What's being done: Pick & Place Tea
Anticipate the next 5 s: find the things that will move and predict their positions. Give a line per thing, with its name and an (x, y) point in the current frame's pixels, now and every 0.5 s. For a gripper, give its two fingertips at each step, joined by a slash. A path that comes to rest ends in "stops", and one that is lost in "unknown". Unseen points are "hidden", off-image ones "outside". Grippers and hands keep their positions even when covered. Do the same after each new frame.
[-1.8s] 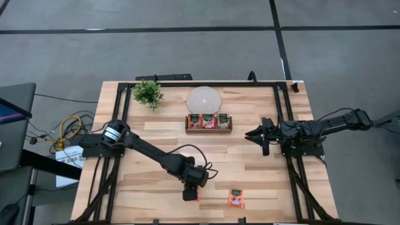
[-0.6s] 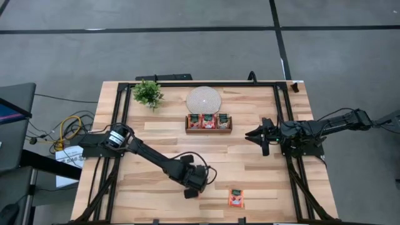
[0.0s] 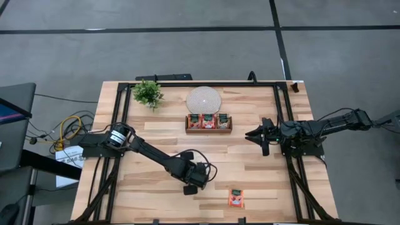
robot's left gripper: (192, 173)/(192, 175) (193, 174)/(193, 175) (193, 171)/(193, 171) (193, 163)/(193, 163) (198, 140)/(198, 140) (196, 114)/(196, 114) (196, 112)/(196, 112) (194, 115)/(194, 115) (195, 116)/(195, 116) stops

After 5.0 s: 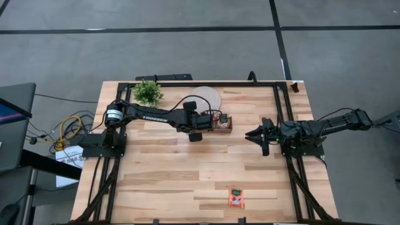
robot's left gripper: (196, 118)/(196, 118) (196, 119)/(196, 119) (196, 118)/(196, 118) (197, 118)/(197, 118) (196, 119)/(196, 119) (195, 119)/(195, 119) (192, 116)/(193, 121) (178, 110)/(180, 115) (168, 125)/(171, 130) (166, 141)/(168, 147) (157, 145)/(160, 150)
robot's right gripper: (245, 138)/(245, 135) (245, 138)/(245, 135) (245, 138)/(245, 135) (245, 138)/(245, 135) (245, 138)/(245, 135) (245, 138)/(245, 135) (245, 138)/(245, 135) (245, 138)/(245, 135) (249, 154)/(248, 151) (252, 182)/(252, 181) (242, 188)/(242, 188)

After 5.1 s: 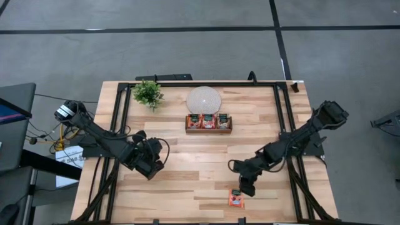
robot's right gripper: (240, 188)/(240, 188) (239, 192)/(240, 188) (241, 194)/(241, 190) (239, 191)/(240, 188) (239, 194)/(239, 191) (238, 186)/(239, 182) (236, 175)/(237, 171) (235, 172)/(236, 169) stops

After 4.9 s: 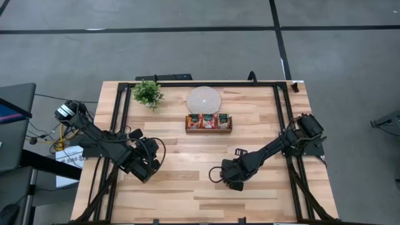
robot's left gripper: (154, 141)/(157, 147) (154, 141)/(157, 147) (154, 141)/(157, 147) (155, 142)/(158, 147) (165, 144)/(167, 150) (183, 136)/(185, 142) (192, 136)/(194, 142) (198, 139)/(200, 145) (200, 140)/(202, 146) (202, 141)/(203, 142) (202, 141)/(202, 141)
robot's right gripper: (234, 172)/(235, 169) (235, 171)/(235, 169) (235, 169)/(235, 169) (235, 163)/(235, 163) (224, 156)/(224, 156) (209, 145)/(209, 145) (205, 141)/(205, 141) stops

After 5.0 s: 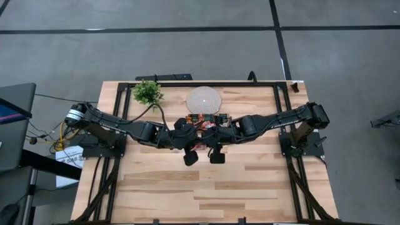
orange tea packet: (200, 144) (199, 145) (199, 144) (197, 133) (196, 123) stops
robot's left gripper: (202, 141)/(202, 141) (202, 140)/(202, 140) (201, 139)/(201, 139) (196, 131)/(196, 131) (197, 119)/(197, 119) (197, 115)/(197, 115) stops
robot's right gripper: (205, 142)/(205, 142) (205, 142)/(205, 142) (206, 145)/(206, 143) (223, 141)/(223, 136) (237, 148)/(237, 143) (237, 147)/(237, 142) (233, 139)/(233, 134) stops

